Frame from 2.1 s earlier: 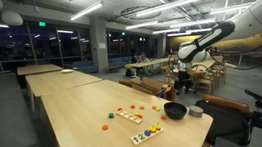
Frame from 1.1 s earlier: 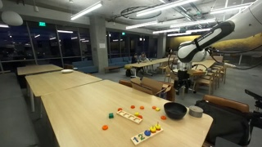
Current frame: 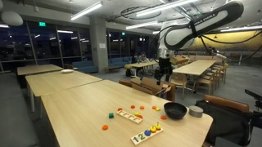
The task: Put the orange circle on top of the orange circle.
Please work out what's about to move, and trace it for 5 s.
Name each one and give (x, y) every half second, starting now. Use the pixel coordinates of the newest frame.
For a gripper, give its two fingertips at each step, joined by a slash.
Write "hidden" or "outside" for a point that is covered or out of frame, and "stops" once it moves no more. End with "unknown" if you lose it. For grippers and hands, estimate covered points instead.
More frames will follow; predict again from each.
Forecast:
black bowl: (175, 111) (175, 111) (175, 111) (175, 111) (175, 111) (175, 111) (175, 111) (176, 111) (177, 111) (179, 111) (181, 112)
gripper: (167, 81)/(159, 85) (162, 83)/(154, 89) (158, 86)/(151, 92) (154, 92)/(148, 98) (153, 99)/(147, 105) (154, 104)/(149, 110) (155, 108)/(150, 114) (160, 111)/(154, 116) (163, 112)/(156, 117) (165, 113)/(159, 118) (166, 115)/(159, 118)

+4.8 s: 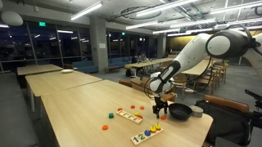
orange ring: (163, 118) (163, 118) (163, 118) (163, 118) (163, 118) (163, 118) (163, 118) (165, 117) (167, 118) (169, 113) (166, 110)
black bowl: (180, 111) (182, 112) (182, 112) (183, 112) (184, 113) (185, 113) (187, 114) (187, 114) (187, 114) stops
gripper: (166, 114)/(159, 118) (167, 115)/(159, 119) (167, 116)/(159, 119) (167, 116)/(159, 119) (167, 116)/(158, 118) (168, 116)/(159, 119) (169, 117)/(160, 119) (167, 117)/(163, 118) (169, 117)/(164, 119) (171, 113)/(167, 115) (170, 105)/(166, 107)

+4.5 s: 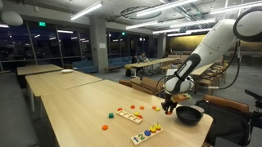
orange ring: (169, 113) (166, 110) (163, 107) (160, 105) (160, 110) (160, 114) (159, 117) (158, 119) (156, 119) (155, 120) (154, 120)
gripper: (171, 113)/(167, 114) (169, 105)/(166, 107) (165, 100)/(162, 102) (161, 104)/(157, 107) (162, 110)/(159, 113) (162, 113)/(158, 116) (160, 115)/(157, 119) (159, 118)/(156, 122) (157, 119)/(154, 122) (156, 119)/(153, 122) (155, 118)/(152, 122)

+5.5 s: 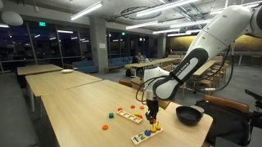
orange ring: (154, 121) (153, 123) (153, 124) (153, 125) (153, 126) (153, 127) stops
gripper: (154, 120)/(152, 123) (154, 121)/(151, 125) (154, 123)/(152, 127) (154, 123)/(152, 127) (154, 124)/(151, 128) (153, 125)/(150, 129) (155, 123)/(150, 131) (159, 117)/(153, 124) (170, 109)/(164, 115) (177, 100)/(174, 107) (182, 92)/(180, 99)

